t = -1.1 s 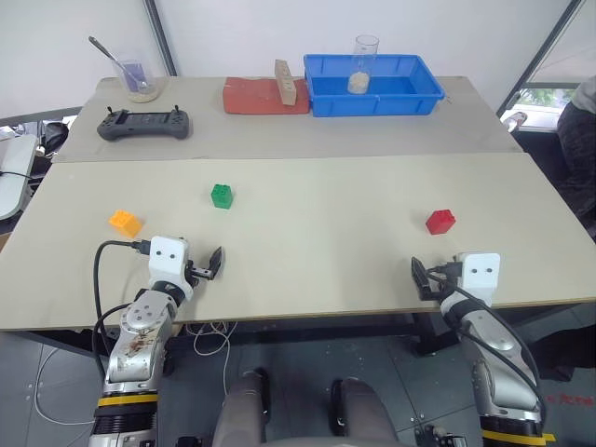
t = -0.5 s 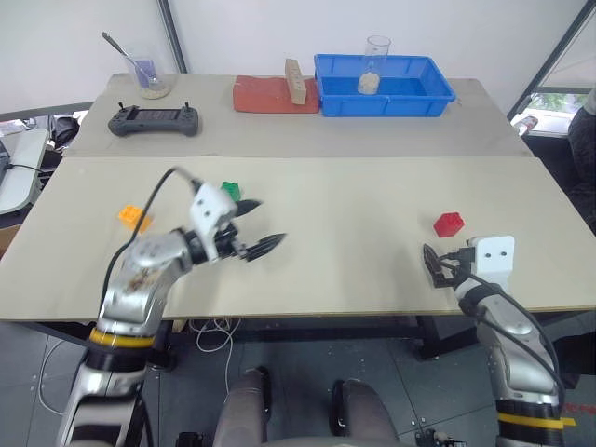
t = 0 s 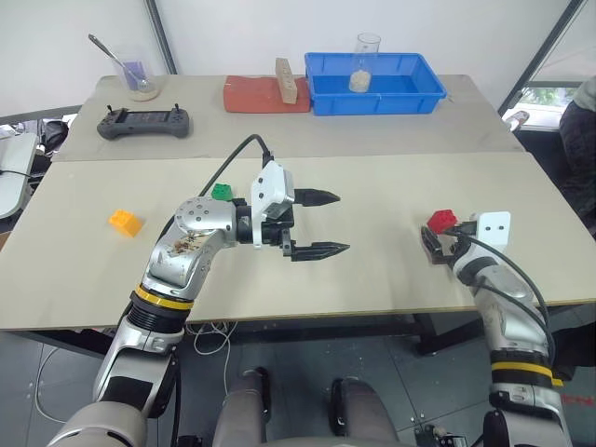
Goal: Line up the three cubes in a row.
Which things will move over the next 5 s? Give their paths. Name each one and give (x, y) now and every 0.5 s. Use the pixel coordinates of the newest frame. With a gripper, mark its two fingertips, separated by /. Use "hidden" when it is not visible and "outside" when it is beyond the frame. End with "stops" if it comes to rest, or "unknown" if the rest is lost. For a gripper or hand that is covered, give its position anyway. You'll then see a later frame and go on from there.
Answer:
red cube: (442, 222) (439, 223) (376, 237) (364, 267) (373, 270) (376, 270) (380, 271) stops
green cube: (222, 196) (223, 196) (219, 197) (227, 194) (226, 195) (227, 194) (232, 193) (235, 192) (241, 191) (274, 194) (305, 228)
orange cube: (126, 223) (127, 222) (123, 223) (132, 220) (130, 221) (131, 220) (136, 217) stops
left gripper: (350, 246)/(341, 198) (346, 245)/(336, 198) (303, 269)/(296, 224) (291, 294)/(286, 245) (285, 294)/(277, 248) (276, 281)/(260, 243) (270, 261)/(247, 233) (248, 208)/(213, 205) (256, 195)/(229, 191) (279, 202)/(265, 192) (307, 237)/(298, 223)
right gripper: (422, 226)/(461, 223) (431, 223)/(452, 220) (372, 244)/(380, 229) (362, 276)/(367, 254) (377, 279)/(377, 252) (385, 284)/(384, 247) (376, 283)/(382, 243) (343, 241)/(360, 200) (345, 233)/(367, 193) (361, 233)/(383, 191) (373, 251)/(391, 208)

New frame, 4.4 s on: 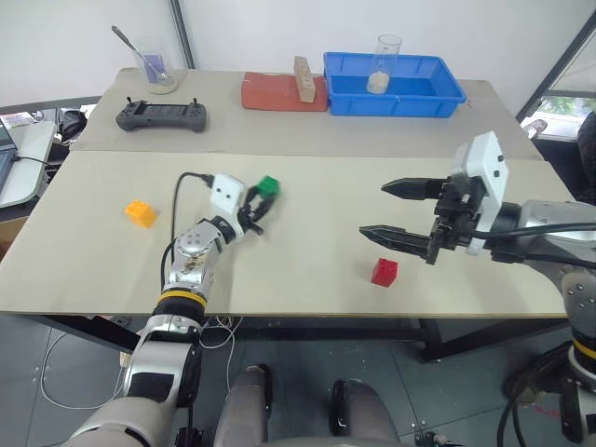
green cube: (268, 187) (298, 221) (329, 255) (338, 268) stops
orange cube: (141, 213) (138, 215) (135, 216) (135, 217) (128, 220) (137, 216) (133, 217) (133, 217) (191, 220) (277, 240) (295, 264)
left gripper: (274, 195)/(258, 186) (302, 230)/(292, 217) (330, 264)/(325, 248) (340, 283)/(336, 256) (312, 273)/(299, 239) (174, 234)/(128, 232) (133, 221)/(91, 222) (159, 219)/(125, 209) (201, 226)/(185, 215) (283, 251)/(276, 231) (295, 273)/(290, 249)
right gripper: (359, 229)/(381, 188) (371, 248)/(389, 205) (383, 266)/(398, 221) (389, 274)/(402, 227) (372, 257)/(384, 212) (327, 228)/(341, 182) (325, 227)/(338, 183) (328, 226)/(343, 183) (340, 235)/(355, 191) (358, 258)/(371, 210) (365, 275)/(377, 225)

